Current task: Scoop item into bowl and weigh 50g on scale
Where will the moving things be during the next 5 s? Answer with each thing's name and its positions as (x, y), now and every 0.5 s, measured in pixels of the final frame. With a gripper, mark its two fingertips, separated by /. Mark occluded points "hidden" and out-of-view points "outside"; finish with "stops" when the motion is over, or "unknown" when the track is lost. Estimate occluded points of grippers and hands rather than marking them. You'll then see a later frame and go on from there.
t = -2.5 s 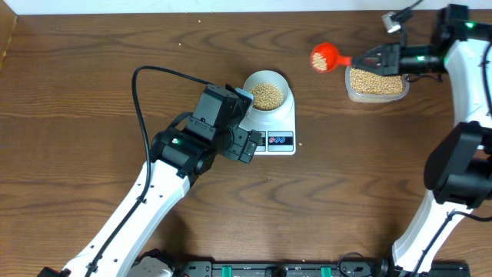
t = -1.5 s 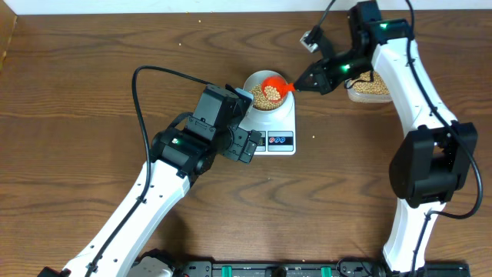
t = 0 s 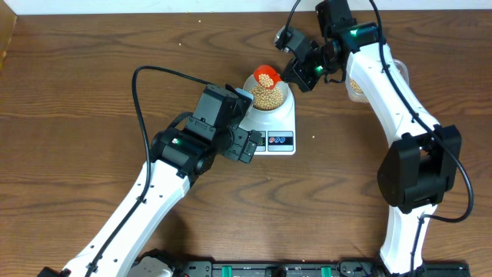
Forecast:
red scoop: (268, 77) (268, 79) (267, 81) (268, 80) (270, 76) (273, 72) (273, 75) (268, 83) (265, 88) (263, 92) (271, 83)
robot's right gripper: (283, 77)/(283, 77) (284, 79)/(284, 79) (283, 82)/(283, 82) (281, 83)/(281, 83) (291, 75)/(291, 75) (293, 72)/(293, 72) (293, 74)/(293, 74) (283, 84)/(283, 84) (279, 88)/(279, 88) (276, 95)/(276, 95) (280, 88)/(280, 88)

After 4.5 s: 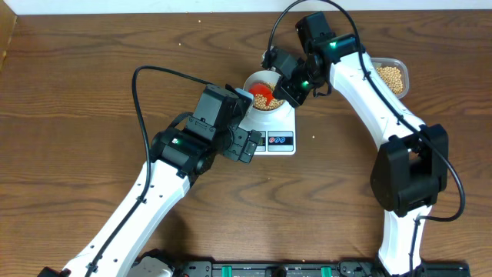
red scoop: (263, 92) (271, 83) (278, 74) (288, 66) (299, 62) (279, 79) (278, 80) (277, 80) (276, 80) (275, 80) (272, 81)
robot's right gripper: (276, 95)/(276, 95) (280, 88)/(280, 88) (292, 78)/(292, 78) (316, 66)/(316, 66) (321, 65)/(321, 65) (300, 79)/(300, 79) (298, 81)/(298, 81) (293, 82)/(293, 82) stops

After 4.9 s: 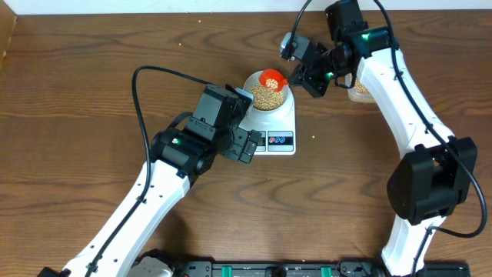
red scoop: (273, 80) (269, 83) (270, 82) (272, 78) (272, 76) (328, 61) hidden hidden hidden (293, 54) (273, 67)
robot's right gripper: (291, 81)/(291, 81) (286, 84)/(286, 84) (289, 82)/(289, 82) (293, 79)/(293, 79) (293, 79)/(293, 79) (348, 63)/(348, 63) (405, 67)/(405, 67) (390, 72)/(390, 72) (378, 63)/(378, 63) (315, 57)/(315, 57) (289, 69)/(289, 69)

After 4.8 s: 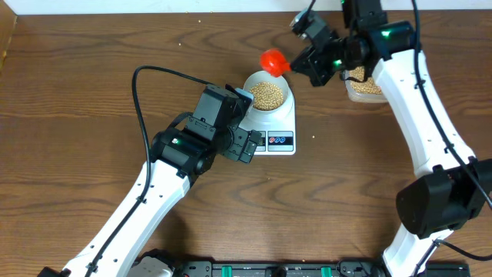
red scoop: (275, 63) (271, 73) (271, 81) (271, 85) (271, 89) (269, 94) (268, 94) (270, 87) stops
robot's right gripper: (293, 67)/(293, 67) (288, 76)/(288, 76) (286, 85)/(286, 85) (287, 91)/(287, 91) (288, 93)/(288, 93) (284, 99)/(284, 99) (281, 99)/(281, 99) (288, 90)/(288, 90) stops

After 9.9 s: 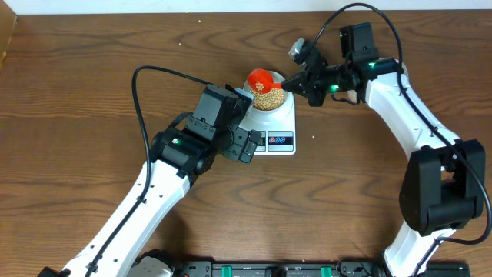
red scoop: (263, 82) (266, 79) (268, 78) (268, 78) (285, 73) (350, 65) hidden hidden (331, 48) (298, 57) (287, 62)
robot's right gripper: (284, 86)/(284, 86) (289, 83)/(289, 83) (289, 83)/(289, 83) (289, 83)/(289, 83) (291, 83)/(291, 83) (387, 63)/(387, 63) (393, 79)/(393, 79) (390, 73)/(390, 73) (339, 59)/(339, 59) (309, 68)/(309, 68) (302, 71)/(302, 71)

